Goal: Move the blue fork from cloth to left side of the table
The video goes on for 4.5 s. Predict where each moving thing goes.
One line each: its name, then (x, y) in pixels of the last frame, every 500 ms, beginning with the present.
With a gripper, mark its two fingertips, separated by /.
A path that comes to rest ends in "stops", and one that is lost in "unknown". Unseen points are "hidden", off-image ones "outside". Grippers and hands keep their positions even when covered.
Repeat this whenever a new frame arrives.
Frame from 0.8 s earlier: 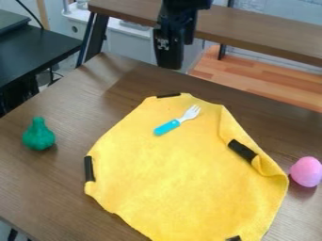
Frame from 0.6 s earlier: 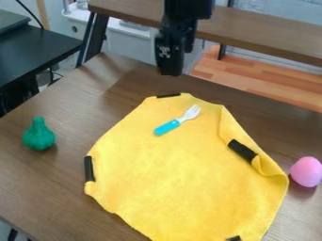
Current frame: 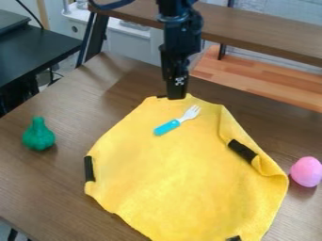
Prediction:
fork with blue handle: (178, 121) (178, 121) (178, 121) (178, 121) (178, 121) (177, 124) (176, 116) (149, 96) (108, 86) (96, 88)
black robot gripper: (177, 98)/(170, 78) (174, 104)/(163, 85) (179, 121)/(166, 104) (177, 127)/(166, 111) (175, 132)/(167, 118) (174, 131)/(170, 124) (172, 124)/(168, 116) (145, 103)/(141, 96) (105, 93)/(101, 87) (94, 91)/(86, 84)

